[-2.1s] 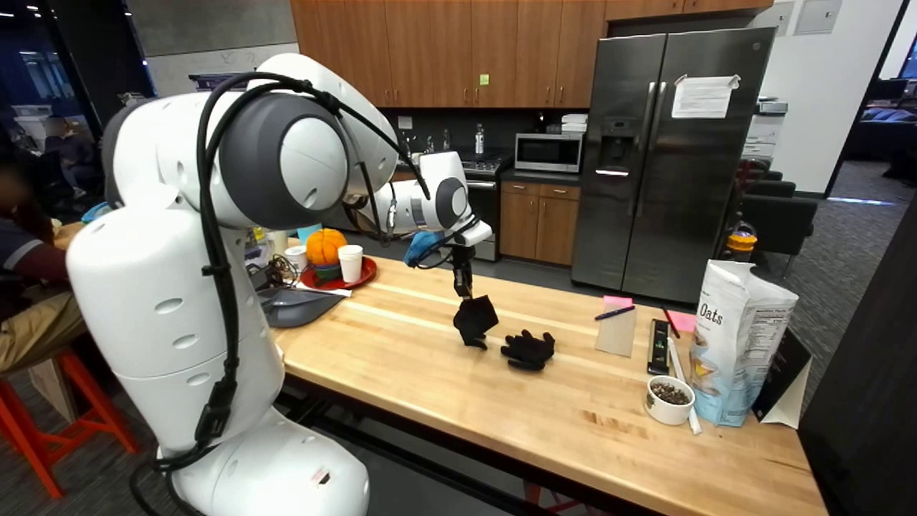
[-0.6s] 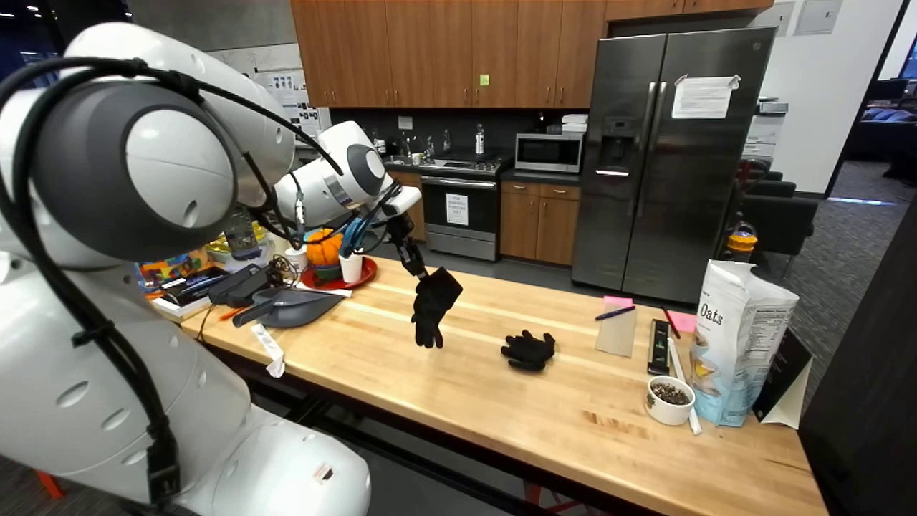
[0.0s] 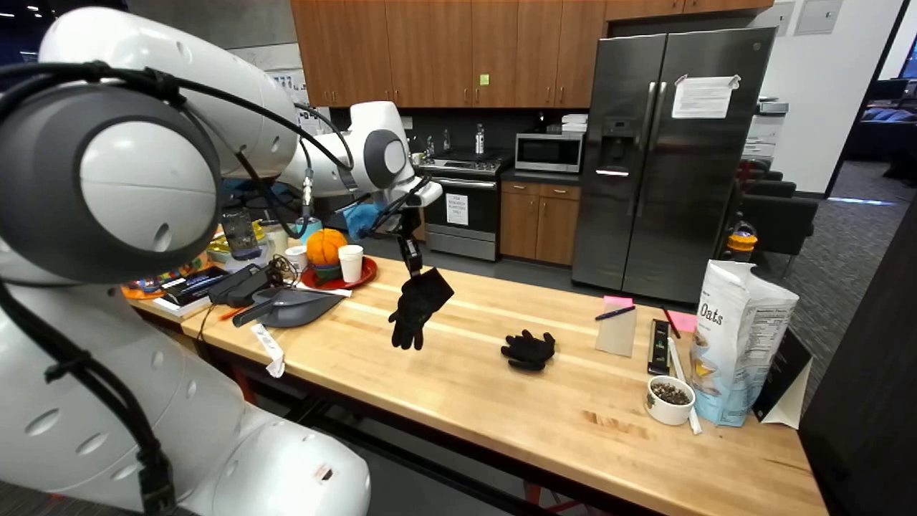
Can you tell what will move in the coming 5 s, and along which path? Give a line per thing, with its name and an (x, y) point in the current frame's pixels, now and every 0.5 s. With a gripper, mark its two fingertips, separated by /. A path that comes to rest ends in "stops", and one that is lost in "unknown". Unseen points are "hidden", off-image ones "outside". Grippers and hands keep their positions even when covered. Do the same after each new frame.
black glove: (420, 305) (442, 311) (456, 348) (460, 370) stops
gripper: (419, 285)/(419, 284) (441, 284)/(440, 283) (462, 298)/(459, 286) (462, 302)/(459, 279) (452, 318)/(455, 297) (448, 340)/(454, 323) (454, 362)/(461, 346) (460, 359)/(468, 343) (472, 358)/(482, 340) (476, 362)/(486, 345) (479, 366)/(489, 349)

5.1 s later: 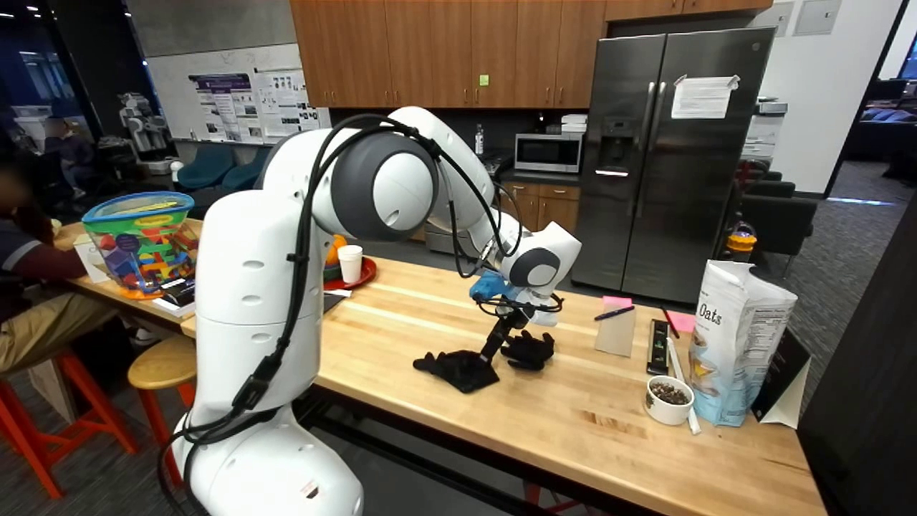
black glove: (460, 370) (459, 369) (460, 365) (476, 346) (491, 322) (503, 301) (505, 322) (508, 343) stops
gripper: (479, 366)/(488, 349) (474, 365)/(478, 354) (475, 360)/(476, 359) (485, 344)/(485, 343) (498, 299)/(499, 297) (505, 284)/(506, 281) (502, 308)/(512, 293) (471, 321)/(487, 302) (474, 318)/(488, 298) (476, 332)/(490, 311) (490, 343)/(506, 322)

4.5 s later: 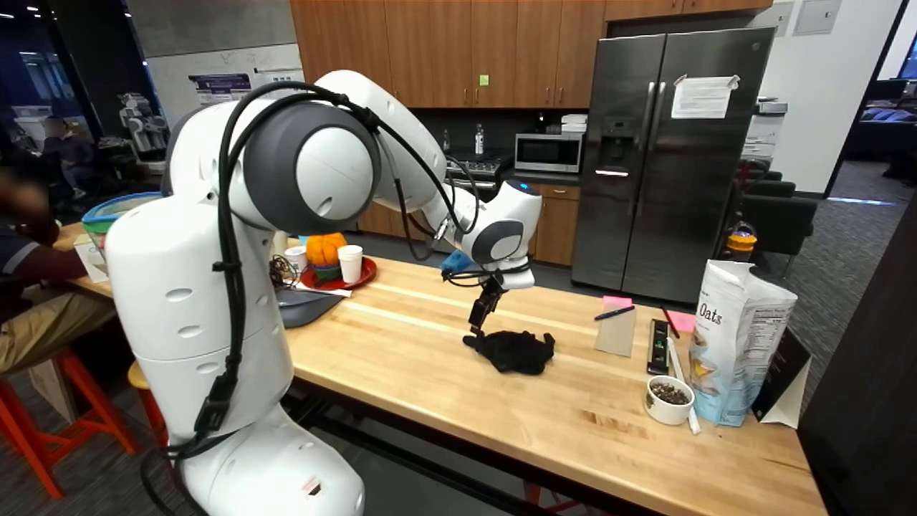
black glove: (509, 350) (509, 350) (509, 350) (509, 350) (509, 350) (509, 350) (509, 350) (511, 342) (517, 314) (532, 293) (562, 294)
gripper: (476, 333)/(490, 312) (492, 344)/(508, 323) (507, 345)/(525, 325) (515, 336)/(530, 317) (514, 341)/(527, 324) (514, 350)/(524, 335) (516, 349)/(520, 343) (519, 341)/(520, 340) (525, 300)/(526, 298) (538, 269)/(539, 268) (565, 271)/(566, 270)

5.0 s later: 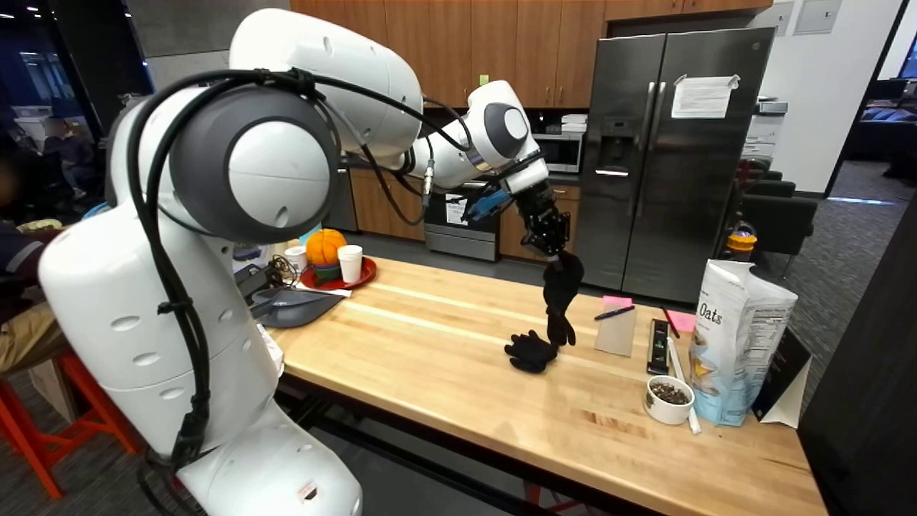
black glove: (562, 294) (563, 310) (547, 305) (529, 299) (521, 294) (515, 290) (514, 290) (515, 287) (499, 282) (469, 285) (447, 280)
gripper: (565, 271)/(566, 270) (563, 280)/(565, 279) (536, 273)/(538, 272) (523, 266)/(526, 265) (521, 261)/(522, 260) (511, 257)/(512, 256) (510, 268)/(511, 267) (514, 261)/(515, 260) (501, 255)/(502, 254) (461, 264)/(461, 263) (442, 259)/(442, 258)

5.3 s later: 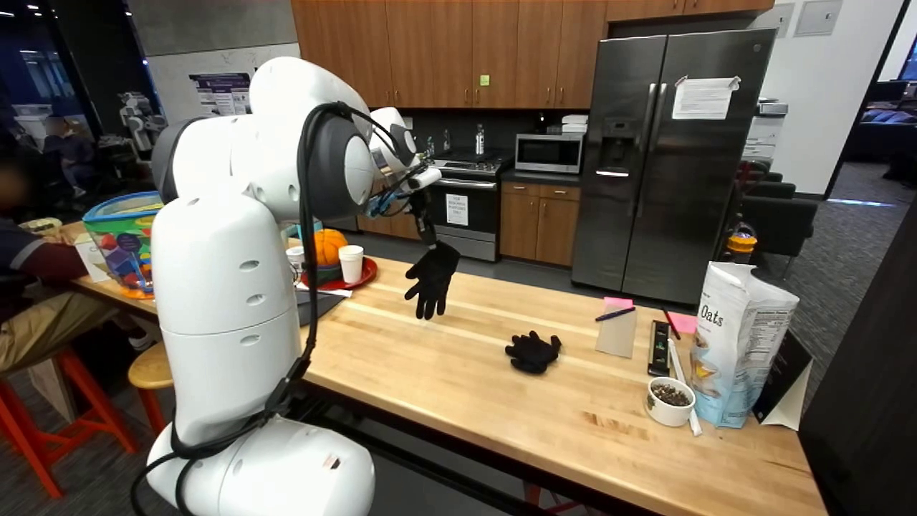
black glove: (433, 277) (444, 281) (473, 309) (474, 341) stops
gripper: (439, 257)/(439, 256) (453, 262)/(453, 262) (478, 283)/(481, 279) (495, 294)/(505, 286) (489, 294)/(501, 285) (462, 300)/(471, 294) (458, 311)/(465, 306) (460, 320)/(464, 313) (470, 334)/(475, 324) (483, 347)/(492, 333) (486, 351)/(492, 337)

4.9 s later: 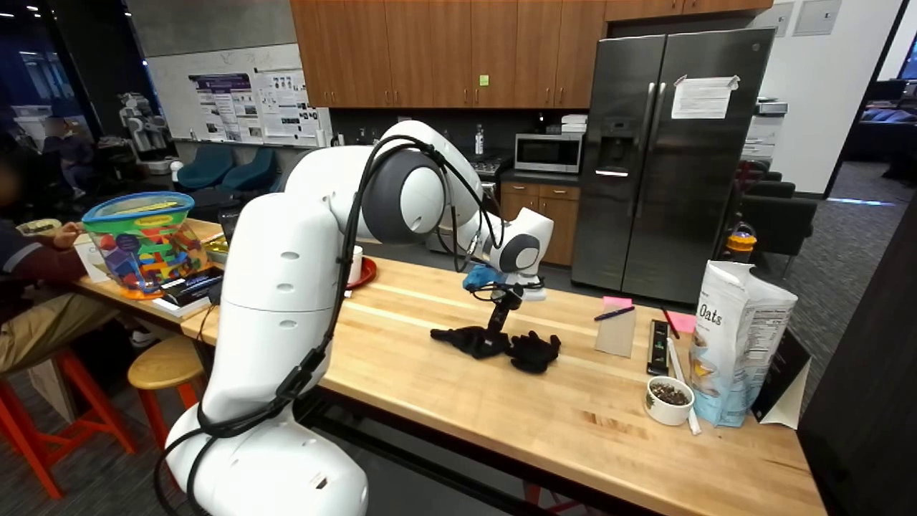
black glove: (474, 341) (473, 341) (473, 341) (473, 341) (473, 341) (473, 341) (473, 341) (473, 341) (473, 342) (472, 344) (451, 332)
gripper: (486, 351)/(492, 336) (489, 346)/(491, 340) (488, 334)/(488, 334) (480, 331)/(482, 324) (468, 329)/(471, 313) (462, 337)/(465, 322) (460, 339)/(462, 331) (460, 335)/(460, 335) (456, 347)/(458, 340) (457, 347)/(457, 346) (454, 329)/(454, 329)

